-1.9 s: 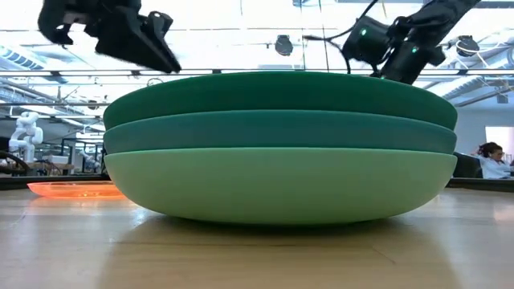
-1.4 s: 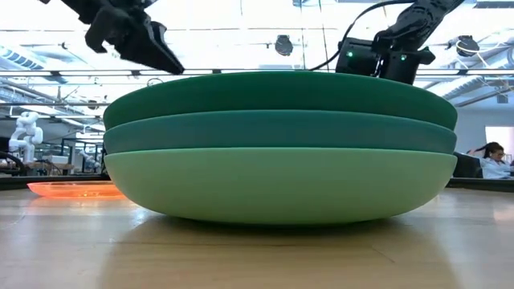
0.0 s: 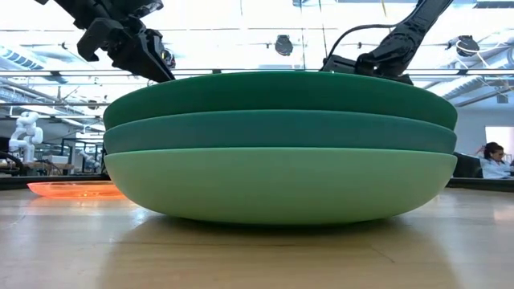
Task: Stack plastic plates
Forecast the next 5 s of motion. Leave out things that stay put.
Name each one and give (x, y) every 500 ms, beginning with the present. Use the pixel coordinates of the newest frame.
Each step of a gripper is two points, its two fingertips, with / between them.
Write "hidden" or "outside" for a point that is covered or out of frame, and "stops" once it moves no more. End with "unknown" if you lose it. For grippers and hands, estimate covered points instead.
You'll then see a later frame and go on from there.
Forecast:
robot's left gripper: (176, 81)/(172, 83) (176, 81)/(172, 83) (176, 81)/(172, 83) (177, 80)/(173, 82) (177, 79)/(174, 81) (155, 106)/(153, 106) (121, 159)/(120, 159) (134, 165)/(130, 166) (136, 176)/(128, 178) (138, 179)/(131, 180) (143, 178)/(136, 179)
robot's right gripper: (341, 179)/(342, 180) (325, 151)/(325, 151) (319, 104)/(319, 104) (324, 114)/(324, 115) (321, 113)/(325, 125) (325, 109)/(326, 120) (341, 91)/(337, 100) (336, 90)/(332, 98) stops

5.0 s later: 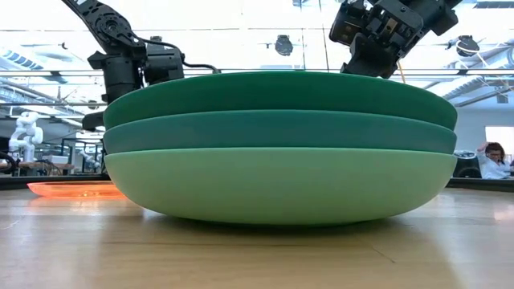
translucent orange plate: (83, 189) (83, 189) (83, 189) (82, 188) (95, 181) (125, 164) hidden (209, 39) (257, 55) (273, 81) hidden
robot's left gripper: (143, 178)/(136, 179) (143, 178)/(136, 179) (140, 195)/(132, 196) (131, 194)/(130, 194) (140, 172)/(140, 172) (163, 144)/(163, 144) (178, 105)/(178, 105) (202, 40)/(202, 40) (250, 38)/(250, 38) (254, 73)/(255, 72) (253, 74)/(253, 70)
robot's right gripper: (336, 90)/(332, 98) (336, 90)/(332, 98) (336, 90)/(333, 98) (336, 90)/(333, 98) (336, 90)/(333, 98) (336, 90)/(333, 98) (337, 91)/(334, 99) (340, 94)/(336, 101) (346, 99)/(341, 106) (351, 103)/(346, 110) (349, 102)/(345, 109)

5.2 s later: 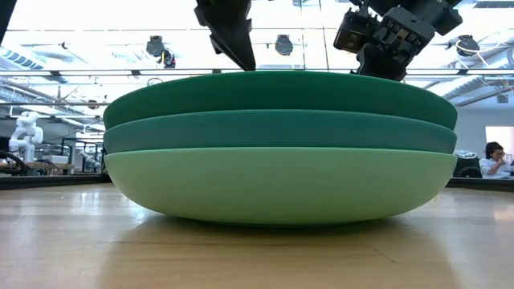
light green deep plate: (280, 184) (280, 184) (280, 184) (280, 184) (277, 184) (249, 183) (242, 181) stops
teal deep plate: (280, 149) (280, 149) (280, 149) (280, 149) (277, 150) (252, 159) (244, 164) stops
dark green deep plate: (280, 116) (280, 116) (280, 116) (280, 116) (277, 118) (254, 136) (245, 146) stops
robot's left gripper: (252, 72)/(252, 68) (228, 72)/(226, 73) (147, 73)/(139, 73) (82, 110)/(67, 109) (90, 133)/(77, 132) (131, 154)/(125, 156) (154, 158)/(154, 162) (172, 69)/(171, 70) (180, 12)/(180, 13) (181, 21)/(181, 22) (180, 23)/(180, 24)
robot's right gripper: (347, 101)/(343, 108) (347, 101)/(344, 108) (392, 71)/(383, 87) (507, 111)/(477, 133) (482, 155)/(459, 167) (403, 161)/(394, 166) (359, 176)/(355, 176) (391, 141)/(390, 140) (350, 137)/(355, 138) (348, 168)/(354, 167) (344, 168)/(349, 167)

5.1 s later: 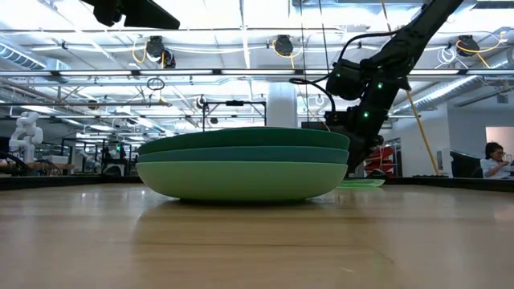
translucent green plate: (354, 184) (354, 184) (357, 183) (352, 176) (316, 141) (280, 106) hidden hidden hidden hidden hidden
robot's left gripper: (180, 23)/(180, 24) (180, 24)/(180, 25) (180, 24)/(180, 25) (180, 24)/(180, 25) (180, 24)/(180, 25) (180, 23)/(180, 24) (180, 24)/(180, 25) (180, 24)/(180, 25) (161, 30)/(156, 31) (136, 48)/(133, 47) (128, 67)/(126, 66)
robot's right gripper: (343, 168)/(348, 166) (346, 183)/(350, 180) (348, 181)/(349, 180) (346, 173)/(346, 173) (327, 129)/(327, 129) (288, 59)/(288, 59) (280, 100)/(279, 100) (282, 106)/(278, 105) (305, 88)/(300, 90) (353, 72)/(348, 76) (389, 79)/(385, 83)

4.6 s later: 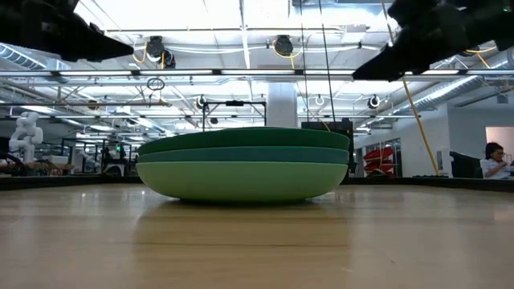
robot's left gripper: (134, 50)/(131, 49) (127, 71)/(125, 69) (125, 73)/(122, 71) stops
robot's right gripper: (360, 68)/(356, 72) (396, 83)/(391, 86) (405, 92)/(401, 95) (404, 86)/(399, 90) stops

